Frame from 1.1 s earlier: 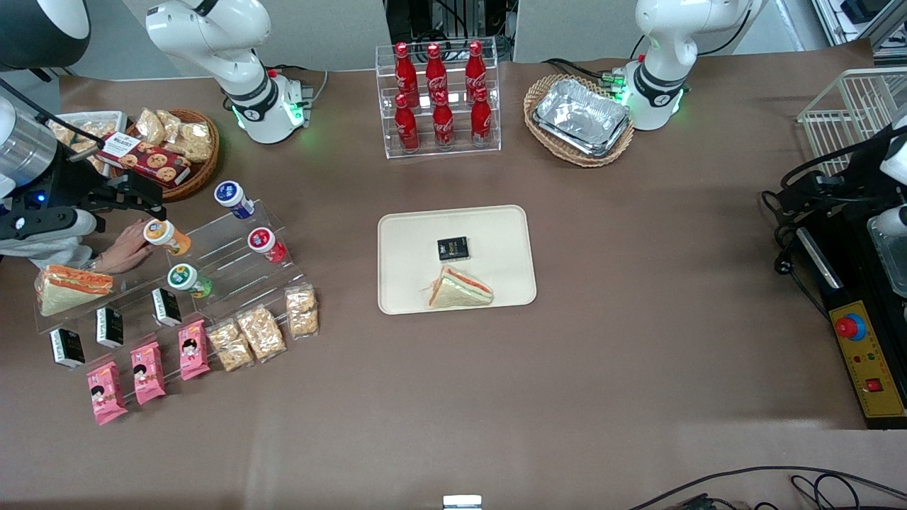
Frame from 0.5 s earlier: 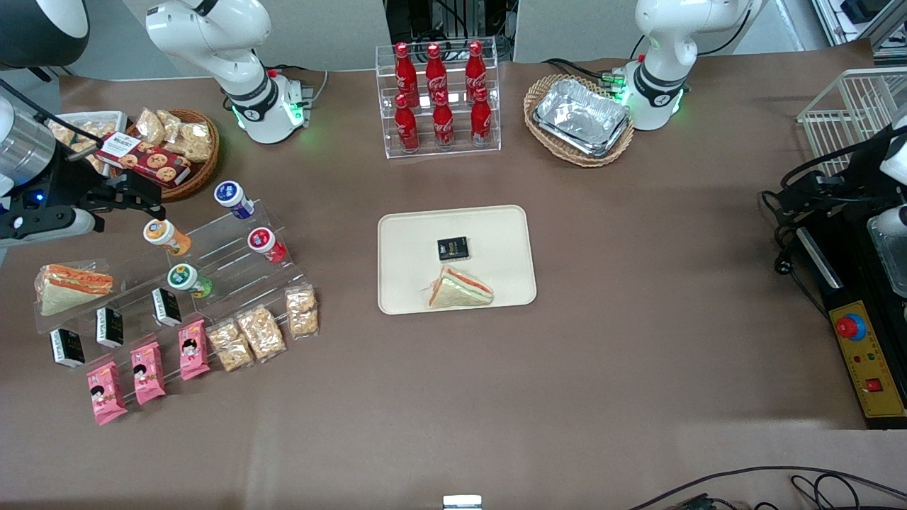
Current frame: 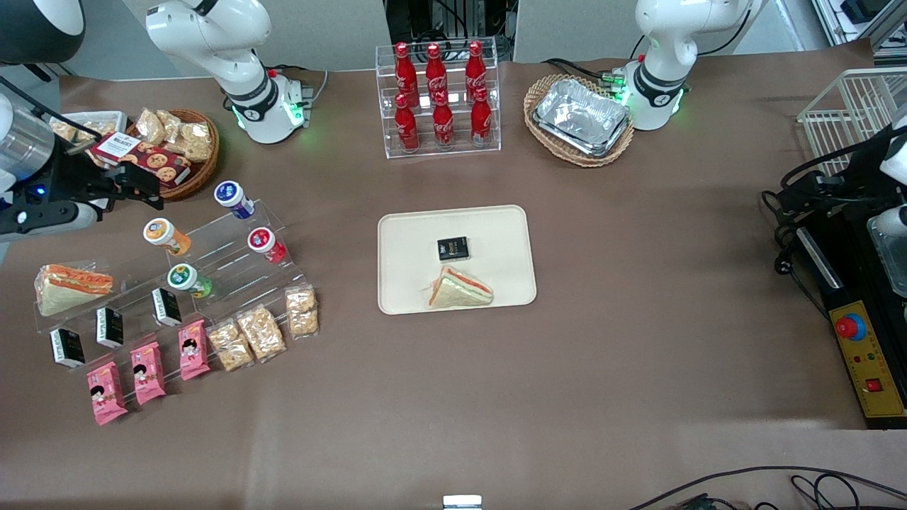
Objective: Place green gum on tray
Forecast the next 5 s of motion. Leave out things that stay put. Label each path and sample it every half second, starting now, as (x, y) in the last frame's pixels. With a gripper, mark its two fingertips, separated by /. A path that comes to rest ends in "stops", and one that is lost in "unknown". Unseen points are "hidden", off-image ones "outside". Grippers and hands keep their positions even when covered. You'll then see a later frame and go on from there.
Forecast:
green gum bottle with white lid: (188, 279) (188, 279) (188, 279) (188, 279) (188, 279) (188, 279) (188, 279) (188, 279) (187, 279) (172, 277) (152, 202)
gripper: (104, 215)/(159, 204) (94, 179)/(148, 169) (83, 185)/(135, 173) (118, 232)/(164, 220) (146, 272)/(189, 262) (149, 274)/(190, 264) (158, 277)/(198, 267) (163, 280)/(201, 271) (175, 282)/(199, 276) (153, 275)/(180, 268) (127, 199)/(159, 190)

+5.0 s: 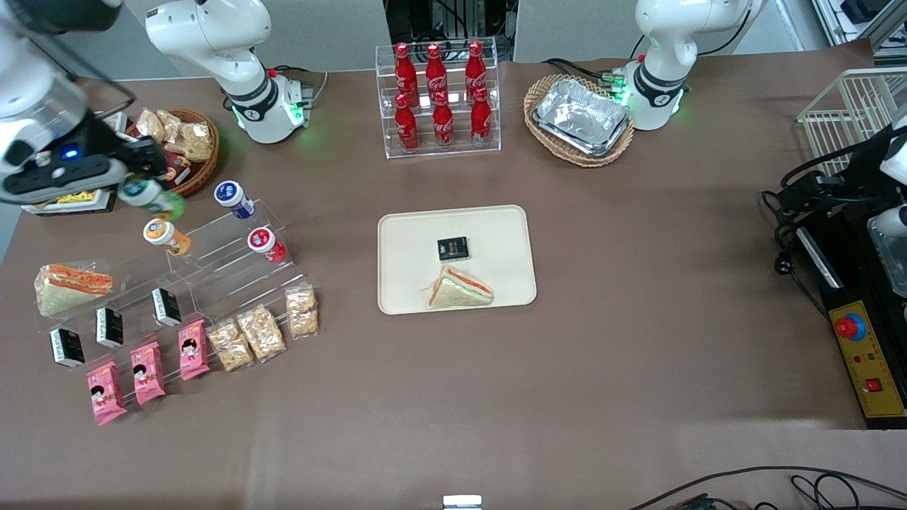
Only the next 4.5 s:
green gum bottle with white lid: (150, 197) (276, 165) (361, 191) (393, 216) (395, 231) (402, 237) stops
gripper: (132, 196)/(165, 187) (263, 157)/(295, 153) (348, 184)/(376, 180) (380, 211)/(404, 208) (384, 228)/(407, 227) (395, 229)/(417, 229) (392, 233)/(418, 234) (383, 236)/(419, 239) (313, 208)/(360, 209) (145, 249)/(197, 244)

